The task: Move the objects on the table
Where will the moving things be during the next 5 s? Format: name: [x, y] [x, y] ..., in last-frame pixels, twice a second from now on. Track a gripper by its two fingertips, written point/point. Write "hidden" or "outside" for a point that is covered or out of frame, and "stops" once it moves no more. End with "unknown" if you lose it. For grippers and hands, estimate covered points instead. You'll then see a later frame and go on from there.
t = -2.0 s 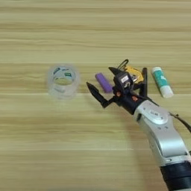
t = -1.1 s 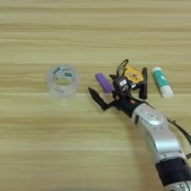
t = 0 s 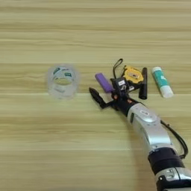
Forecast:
purple rectangular eraser: [104, 83] [104, 83] [103, 83] [103, 81] [102, 79] [109, 74] [148, 64] [179, 73] [180, 85] [180, 87] [179, 88]
robot gripper: [90, 88]/[110, 79] [90, 87]/[109, 78] [93, 86]/[106, 80] [95, 83]/[106, 78] [96, 80]/[105, 76] [104, 75]/[113, 71] [142, 65]/[152, 62] [173, 73]/[183, 72] [174, 84]/[184, 83] [173, 84]/[186, 83] [171, 81]/[187, 80]

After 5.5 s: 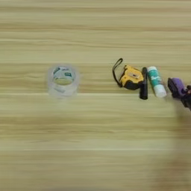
clear tape roll: [63, 81] [63, 81] [63, 81] [63, 81] [63, 81] [63, 81] [63, 83] [64, 84] [66, 84] [70, 84] [81, 80]
robot gripper: [169, 78]/[188, 76] [139, 73]/[159, 66] [109, 68]/[130, 55] [86, 66]/[106, 51] [75, 71]/[93, 55] [63, 75]/[79, 59] [61, 76]/[74, 62] [61, 77]/[71, 65] [63, 76]/[72, 65] [68, 73]/[75, 65] [79, 70]/[86, 63]

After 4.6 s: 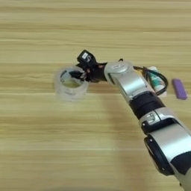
clear tape roll: [71, 84] [84, 80] [90, 78] stops
robot gripper: [69, 73]/[76, 65] [82, 69]/[89, 62] [88, 69]/[95, 61] [88, 70]/[95, 60] [83, 62]/[94, 49] [81, 58]/[99, 39] [93, 51]/[115, 35] [108, 44]/[135, 33] [117, 55]/[144, 50] [116, 63]/[144, 59] [116, 70]/[142, 65]

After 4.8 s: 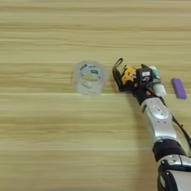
yellow and black tape measure: [132, 78] [132, 78] [131, 78] [130, 78] [131, 72] [132, 61] [118, 60] [99, 68] [92, 69] stops
robot gripper: [114, 68]/[142, 64] [118, 72]/[143, 67] [116, 73]/[141, 69] [115, 74]/[140, 70] [115, 68]/[140, 64] [115, 58]/[142, 54] [101, 58]/[126, 51] [84, 67]/[105, 57] [78, 69]/[98, 58] stops

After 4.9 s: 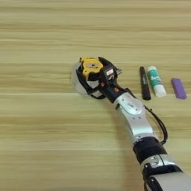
green and white glue stick: [157, 82] [157, 82] [157, 82] [157, 82] [157, 82] [157, 82] [157, 82] [157, 82] [157, 82] [158, 82] [162, 82]
robot gripper: [76, 70]/[98, 57] [77, 68]/[99, 55] [77, 66]/[100, 53] [77, 64]/[101, 51] [93, 58]/[120, 47] [111, 56]/[140, 50] [117, 65]/[144, 60] [119, 72]/[146, 69] [120, 76]/[145, 74] [123, 77]/[148, 76] [124, 78]/[149, 76]

